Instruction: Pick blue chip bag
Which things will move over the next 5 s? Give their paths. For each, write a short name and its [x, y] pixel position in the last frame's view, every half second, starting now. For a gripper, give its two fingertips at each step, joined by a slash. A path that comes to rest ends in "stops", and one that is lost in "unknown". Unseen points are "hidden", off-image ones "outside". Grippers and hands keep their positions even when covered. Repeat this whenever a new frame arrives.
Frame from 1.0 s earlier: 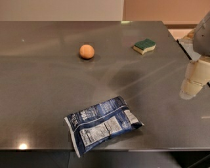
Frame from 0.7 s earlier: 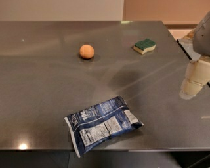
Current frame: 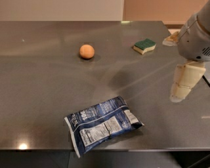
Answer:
blue chip bag: [102, 124] [102, 124] [102, 124] [102, 124] [102, 124] [102, 124] [102, 124] [101, 122] [99, 115] [102, 105] [106, 80]
robot gripper with beige fingers: [163, 43]/[175, 100] [146, 50]/[164, 108] [128, 58]/[153, 116] [115, 66]/[143, 123] [109, 75]/[139, 130] [104, 82]/[134, 133] [100, 88]/[131, 136] [103, 93]/[128, 131] [114, 103]/[122, 114] [118, 91]/[126, 103] [123, 67]/[131, 80]

